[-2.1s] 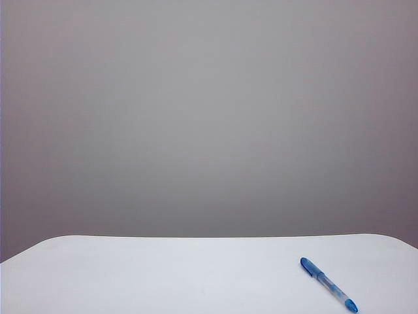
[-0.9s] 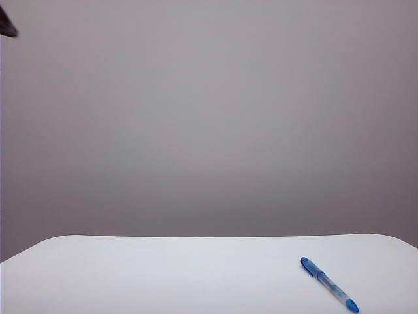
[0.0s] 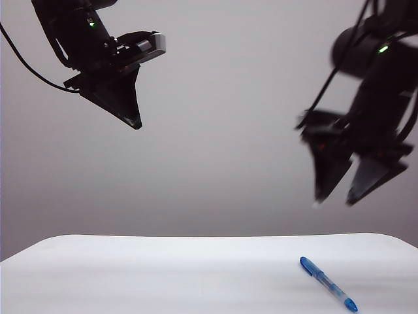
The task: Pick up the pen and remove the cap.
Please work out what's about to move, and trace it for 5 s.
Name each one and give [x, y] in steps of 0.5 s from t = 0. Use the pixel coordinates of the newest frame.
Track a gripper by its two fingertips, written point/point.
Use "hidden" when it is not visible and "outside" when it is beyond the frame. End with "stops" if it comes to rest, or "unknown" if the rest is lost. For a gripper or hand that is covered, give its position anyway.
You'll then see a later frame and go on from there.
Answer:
blue pen: [329, 285] [329, 285] [328, 284] [328, 284] [288, 148] [253, 34] [248, 10] hidden hidden hidden hidden
clear and blue pen cap: [311, 268] [311, 268] [306, 267] [300, 268] [266, 134] [239, 27] hidden hidden hidden hidden hidden
robot's left gripper: [135, 128]/[137, 128] [137, 128]/[138, 127] [137, 127]/[139, 127] [137, 128]/[138, 127] [170, 90]/[173, 87] [195, 1]/outside outside outside outside outside outside
robot's right gripper: [309, 204]/[339, 207] [300, 266]/[346, 263] [309, 292]/[335, 290] [320, 294]/[323, 293] [275, 171]/[277, 172] [246, 4]/[248, 7] outside outside outside stops

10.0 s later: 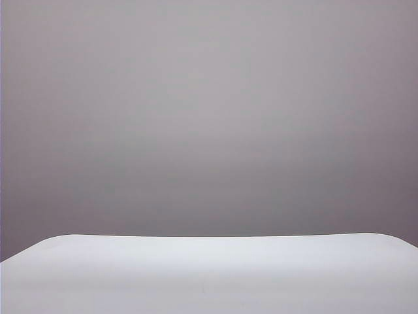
blue pen: hidden hidden hidden hidden hidden [203, 2] [201, 4] [209, 14] [213, 21] [217, 26] [221, 29]
robot's left gripper: outside outside outside outside outside outside outside outside outside [211, 1]/outside [209, 5]/[211, 0]
robot's right gripper: outside outside outside outside outside outside outside [188, 0]/[189, 5] [193, 18]/[195, 22] [206, 29]/[207, 32] [210, 33]/[211, 36]

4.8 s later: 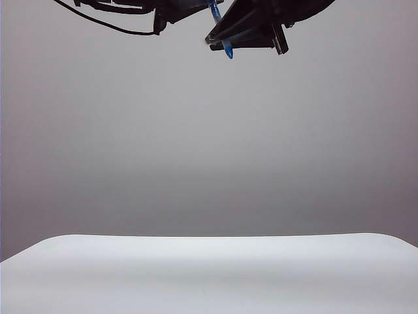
blue pen: [220, 28] [223, 31] [219, 18] [224, 86] [256, 128] [296, 158] [322, 230] [312, 270] [303, 284] stops
clear and blue pen cap: [212, 5] [214, 6] hidden hidden hidden [121, 122] [127, 226] [107, 248] [98, 263] [98, 273] [98, 273]
robot's left gripper: [210, 3]/outside [208, 5]/[210, 1] outside outside outside [117, 120]/[121, 118] [132, 242]/[137, 241] [109, 258]/[114, 258] [100, 261]/[139, 257] [108, 201]/[145, 197] [29, 22]/[66, 14]
robot's right gripper: [207, 31]/[209, 34] [211, 34]/[212, 37] [205, 26]/[207, 29] [217, 125]/[219, 127] [247, 146]/[249, 147] [279, 162]/[282, 164] [313, 247]/[316, 247] [317, 289]/[322, 290] [301, 285]/[332, 288] [285, 221]/[313, 228] outside

